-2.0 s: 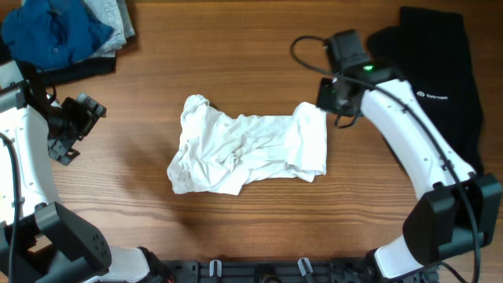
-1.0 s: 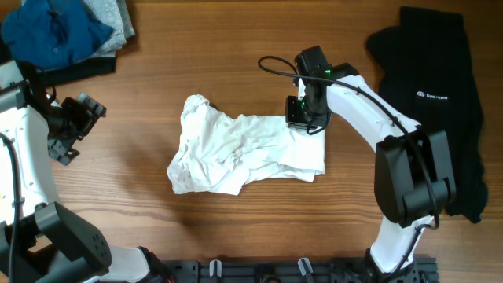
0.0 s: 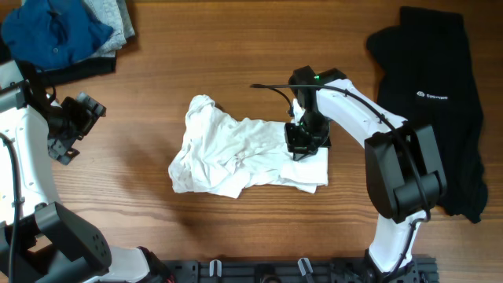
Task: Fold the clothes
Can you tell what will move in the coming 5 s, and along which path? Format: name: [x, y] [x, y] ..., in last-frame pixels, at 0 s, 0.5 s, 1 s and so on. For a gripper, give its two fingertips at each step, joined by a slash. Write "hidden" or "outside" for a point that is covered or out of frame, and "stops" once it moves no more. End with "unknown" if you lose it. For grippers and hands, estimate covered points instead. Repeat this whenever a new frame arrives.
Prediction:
white shirt with black print: [244, 151] [244, 151] [244, 151] [244, 151] [244, 151] [244, 151] [238, 152] [232, 152] [221, 150] [210, 147] [199, 145]
robot's left gripper: [78, 150]/[104, 116] [78, 149]/[103, 115] [77, 148]/[103, 115] [77, 148]/[103, 115] [106, 137]/[132, 110] [159, 141]/[182, 120] [196, 151]/[217, 138] [192, 150]/[192, 150] [115, 135]/[115, 135] [165, 122]/[165, 122] [204, 130]/[204, 130]
robot's right gripper: [296, 159]/[296, 159] [302, 153]/[312, 153] [295, 169]/[306, 170] [305, 173]/[316, 174] [304, 125]/[343, 129] [310, 115]/[347, 122] [309, 114]/[346, 120] stops

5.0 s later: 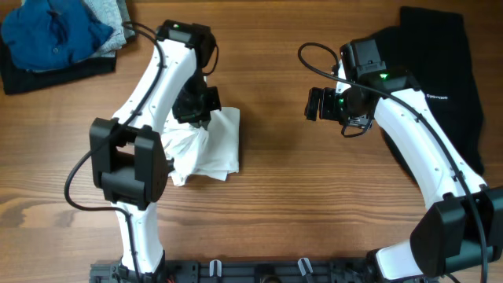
robot's left gripper: [204, 130]/[204, 130] [209, 131]/[212, 130] [216, 121]/[217, 121] [133, 124]/[159, 109] [128, 136]/[161, 120] [176, 135]/[176, 135] [183, 127]/[183, 127] [218, 141]/[228, 139] [191, 126]/[215, 121] [198, 130]/[208, 128] [214, 119]/[214, 119]
robot's right gripper: [307, 112]/[344, 118] [307, 111]/[343, 117] [302, 106]/[337, 112] [296, 104]/[330, 110] stops

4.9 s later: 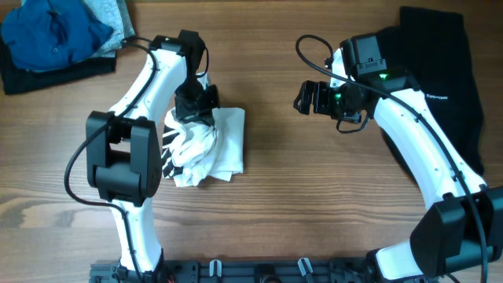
white shirt with black print: [204, 145] [221, 139] [229, 139] [231, 138] [233, 138] [233, 138] [233, 138] [236, 139] [240, 141] [252, 147] [252, 147]
robot's left gripper: [212, 123]/[212, 123] [233, 117]/[234, 117] [246, 139]/[252, 138] [206, 115]/[244, 109] [187, 150]/[216, 140] [186, 160]/[210, 150] [189, 157]/[208, 149] [196, 155]/[206, 150] [199, 157]/[199, 157] [197, 174]/[203, 171] [202, 146]/[208, 143]
robot's right gripper: [296, 104]/[330, 111] [296, 104]/[330, 111] [298, 100]/[332, 107] [295, 82]/[326, 92] [252, 109]/[283, 107] [249, 103]/[275, 98] [230, 121]/[254, 110] [242, 118]/[246, 116] [261, 114]/[261, 114] [275, 137]/[284, 136] [273, 134]/[302, 131]

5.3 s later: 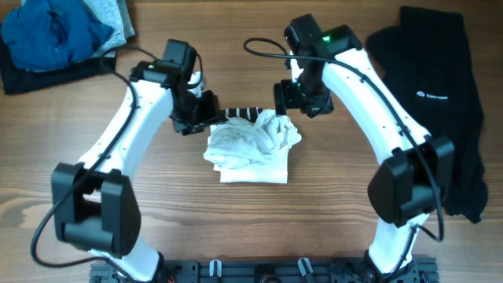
white shirt with black print: [252, 147] [252, 147] [252, 147] [252, 147] [251, 148] [251, 148] [251, 148] [256, 151] [262, 155] stops
robot's left gripper: [205, 129]/[224, 123] [225, 137]/[241, 135] [235, 142]/[249, 144] [227, 149]/[227, 149] [215, 165]/[221, 165] [209, 140]/[243, 140] [208, 138]/[244, 138] [207, 137]/[243, 138] [209, 132]/[246, 133] [227, 138]/[249, 139] [256, 155]/[281, 159]
robot's right gripper: [277, 115]/[307, 113] [271, 123]/[299, 121] [278, 130]/[294, 129] [274, 129]/[290, 129] [273, 133]/[291, 133] [264, 134]/[285, 134] [269, 143]/[286, 143] [283, 150]/[284, 150] [284, 164]/[309, 164] [292, 131]/[320, 133] [302, 118]/[328, 121]

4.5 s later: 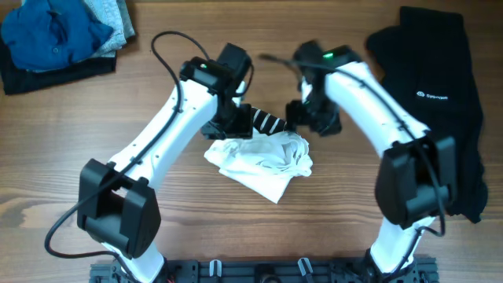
robot's left gripper: [227, 138]/[249, 139] [256, 155]/[281, 159] [255, 168]/[273, 164] [246, 167]/[261, 161] [247, 172]/[256, 167] [244, 178]/[244, 178] [237, 170]/[257, 164] [244, 180]/[259, 174] [252, 176]/[262, 172] [248, 175]/[265, 168] [254, 175]/[255, 174]
robot's right gripper: [292, 131]/[320, 133] [302, 118]/[328, 121] stops

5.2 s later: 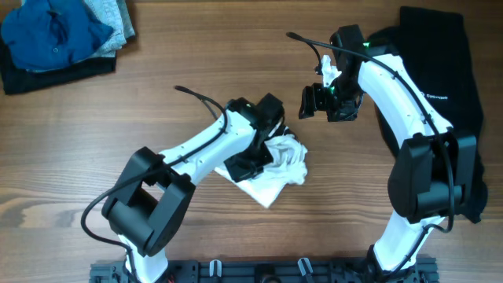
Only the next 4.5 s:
white shirt with black print: [257, 160] [249, 169] [244, 175] stops
robot's left gripper: [248, 178]/[248, 178] [231, 187]/[232, 186] [193, 204]/[218, 196] [142, 197]/[165, 177] [124, 190]/[145, 166] [115, 187]/[136, 161] [114, 183]/[137, 156] [120, 178]/[144, 150] stops
robot's right gripper: [301, 116]/[327, 119] [301, 123]/[328, 127] [275, 148]/[299, 147] [270, 173]/[284, 170] [266, 179]/[266, 179] [226, 196]/[251, 189] [250, 132]/[278, 131] [258, 151]/[268, 150] [239, 182]/[246, 180] [225, 190]/[253, 183]

